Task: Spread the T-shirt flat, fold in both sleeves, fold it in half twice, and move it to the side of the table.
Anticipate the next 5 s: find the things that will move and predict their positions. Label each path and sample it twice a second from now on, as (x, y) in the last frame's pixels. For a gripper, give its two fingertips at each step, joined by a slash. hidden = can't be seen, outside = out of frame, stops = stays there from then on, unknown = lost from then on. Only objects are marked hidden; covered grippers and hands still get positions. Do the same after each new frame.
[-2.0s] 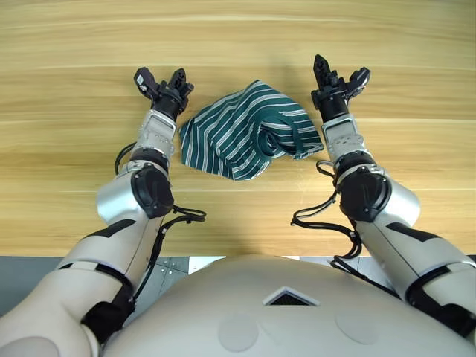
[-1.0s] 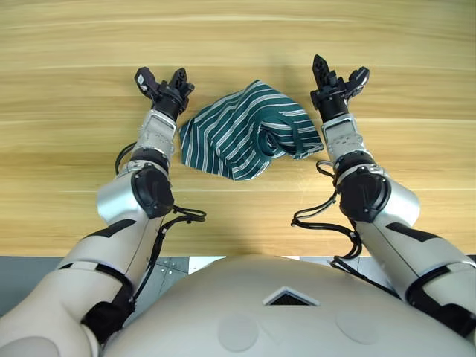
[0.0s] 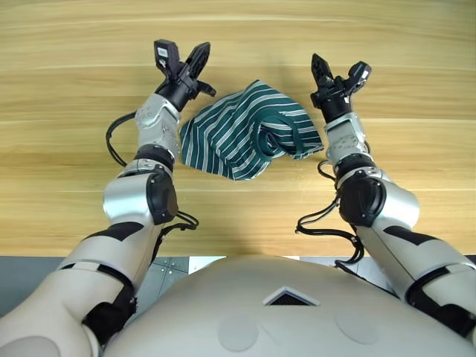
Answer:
green striped T-shirt: (249, 131) (249, 131) (249, 131) (249, 131) (249, 131) (248, 131) (216, 134) (172, 136) (176, 137) (180, 137) (187, 137)
left gripper: (207, 42)/(210, 44) (225, 63)/(228, 65) (244, 83)/(246, 86) (259, 100)/(260, 103) (254, 107)/(255, 110) (228, 132)/(229, 135) (167, 151)/(167, 154) (125, 145)/(124, 148) (147, 141)/(146, 144) (155, 139)/(154, 142) (160, 138)/(159, 141)
right gripper: (315, 54)/(313, 55) (310, 59)/(308, 61) (305, 64)/(303, 67) (301, 69)/(299, 73) (307, 77)/(306, 80) (308, 91)/(307, 94) (296, 101)/(295, 104) (283, 110)/(282, 113) (240, 131)/(240, 134) (224, 73)/(223, 77) (209, 93)/(208, 96)

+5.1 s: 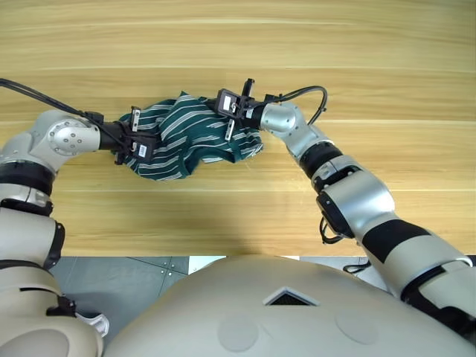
green striped T-shirt: (189, 137) (194, 141) (207, 138) (216, 131) (225, 125) (229, 124) stops
left gripper: (161, 138)/(161, 141) (170, 137)/(170, 140) (181, 137)/(181, 141) (182, 131)/(182, 135) (183, 125)/(183, 129) (178, 115)/(177, 120) (168, 101)/(166, 109) (191, 124)/(188, 146) (214, 147)/(210, 183) (199, 165)/(196, 184) (189, 158)/(188, 162)
right gripper: (205, 101)/(205, 104) (204, 121)/(204, 125) (227, 121)/(227, 124) (271, 110)/(270, 113) (314, 100)/(314, 103) (324, 90)/(322, 94) (310, 83)/(308, 88) (294, 115)/(292, 130) (278, 147)/(275, 172) (280, 139)/(272, 164) (273, 156)/(272, 160)

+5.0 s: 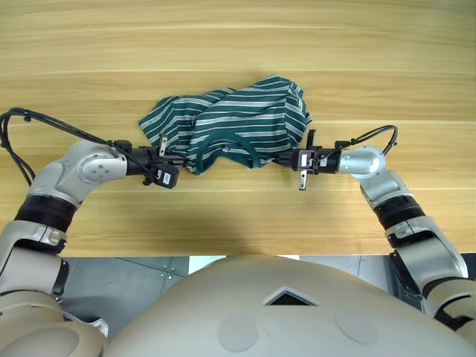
green striped T-shirt: (231, 125) (251, 78) (248, 90) (241, 116) hidden hidden (366, 97) (335, 88) (305, 80) (305, 85) (305, 87)
left gripper: (189, 158)/(188, 162) (185, 57)/(185, 61) outside outside outside outside (195, 112)/(198, 142) (201, 72)/(216, 118) (208, 32)/(234, 93) (215, 41)/(237, 90) (234, 45)/(251, 90)
right gripper: (273, 156)/(272, 160) (326, 62)/(324, 66) outside outside outside outside (341, 102)/(340, 107) (329, 51)/(328, 53) (318, 0)/(316, 0) (320, 17)/(318, 22) (313, 28)/(312, 33)

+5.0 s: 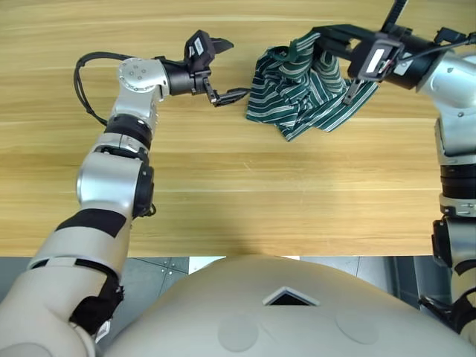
green striped T-shirt: (305, 87) (304, 94) (304, 98) (303, 101) (302, 102) (295, 120) (277, 167) (259, 213) (242, 164) (225, 49) (240, 38)
left gripper: (234, 45)/(251, 90) (237, 67)/(252, 107) (244, 75)/(255, 106) (253, 80)/(258, 102) (257, 84)/(258, 95) (224, 103)/(224, 108) (142, 145)/(142, 150) (61, 186)/(59, 193) outside outside outside
right gripper: (313, 28)/(312, 33) (326, 47)/(324, 53) (329, 56)/(328, 62) (330, 62)/(329, 68) (331, 65)/(330, 71) (332, 65)/(330, 71) outside outside outside outside outside

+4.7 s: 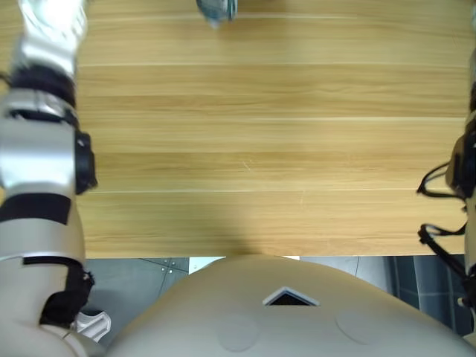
green striped T-shirt: (219, 4) (254, 60) (268, 83) (268, 82) (268, 85) (266, 116) (261, 128) stops
left gripper: outside (194, 152)/(193, 164) (194, 116)/(198, 142) (202, 109)/(204, 122) (215, 120)/(215, 124) (211, 157)/(210, 160) (205, 172)/(204, 175) (206, 164)/(204, 177) (142, 138)/(142, 165) (160, 122)/(161, 148) (161, 130)/(161, 143)
right gripper: outside (322, 164)/(323, 180) (321, 131)/(315, 162) (311, 106)/(306, 123) (296, 132)/(295, 137) (298, 172)/(298, 175) (298, 185)/(299, 188) (299, 171)/(300, 187) (308, 146)/(306, 173) (306, 147)/(303, 173) (304, 147)/(303, 174)

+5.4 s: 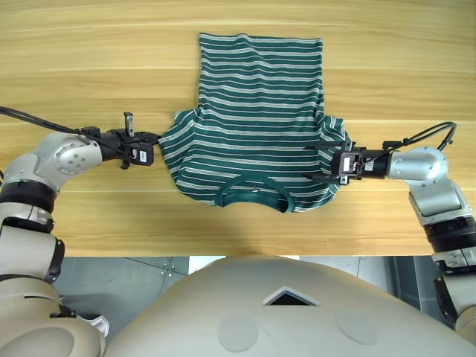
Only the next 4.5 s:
left gripper: (161, 136)/(161, 139) (167, 123)/(167, 126) (181, 126)/(181, 130) (211, 130)/(211, 133) (228, 137)/(228, 140) (234, 142)/(234, 147) (237, 135)/(236, 152) (203, 91)/(215, 130) (191, 80)/(205, 125) (185, 80)/(199, 126)

